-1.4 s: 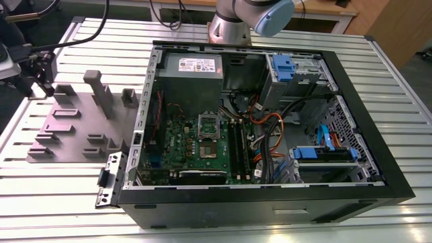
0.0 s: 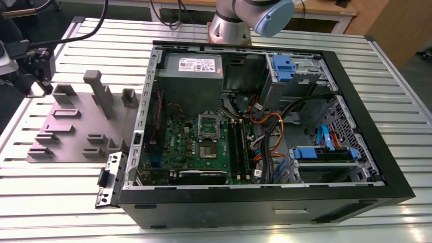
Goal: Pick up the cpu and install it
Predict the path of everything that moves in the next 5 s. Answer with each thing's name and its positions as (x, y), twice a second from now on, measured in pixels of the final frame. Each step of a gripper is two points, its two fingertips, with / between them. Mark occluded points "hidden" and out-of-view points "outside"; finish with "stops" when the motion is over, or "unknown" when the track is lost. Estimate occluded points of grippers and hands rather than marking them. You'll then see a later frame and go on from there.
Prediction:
square silver CPU: (36, 96) (35, 95) (34, 94) (33, 93) (32, 93) (31, 92) (31, 92) (30, 91) stops
gripper: (52, 97)/(33, 97) (52, 96)/(32, 96) (51, 95)/(31, 95) (50, 94)/(31, 94) (50, 93)/(30, 93) (49, 92)/(29, 93) (48, 92)/(28, 92) stops

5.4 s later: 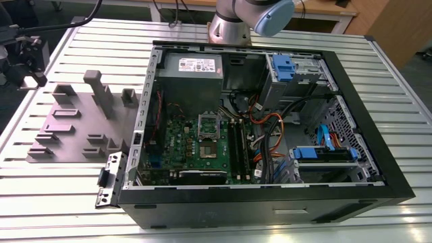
square silver CPU: (28, 88) (27, 87) (26, 86) (25, 85) (25, 84) (24, 84) (23, 83) stops
gripper: (46, 89)/(26, 89) (45, 88)/(25, 88) (44, 87)/(24, 87) (44, 86)/(23, 86) (43, 85)/(22, 85) (43, 84)/(22, 84) (42, 83)/(21, 84) (41, 83)/(20, 83) (41, 83)/(20, 83) (41, 83)/(20, 83) (39, 80)/(18, 80)

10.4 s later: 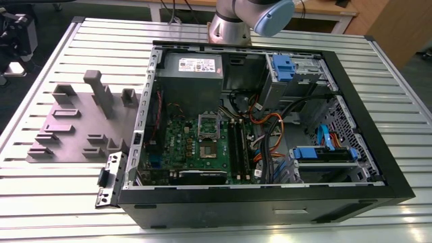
square silver CPU: (15, 75) (14, 74) (13, 73) (13, 73) (13, 72) (12, 72) (12, 71) (11, 70) (10, 70) stops
gripper: (33, 75)/(11, 75) (33, 75)/(10, 75) (32, 74)/(10, 74) (32, 74)/(9, 74) (31, 73)/(9, 73) (31, 73)/(8, 73) (30, 72)/(8, 72) (30, 72)/(7, 72) (29, 71)/(6, 71) stops

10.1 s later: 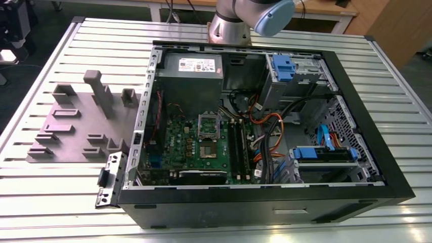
square silver CPU: (7, 62) (11, 63) (14, 63) (13, 64) (16, 64) (19, 65) stops
gripper: (25, 64)/(2, 64) (33, 64)/(10, 64) (33, 64)/(10, 64) (33, 65)/(9, 65) (34, 66)/(10, 66) (38, 66)/(15, 66) stops

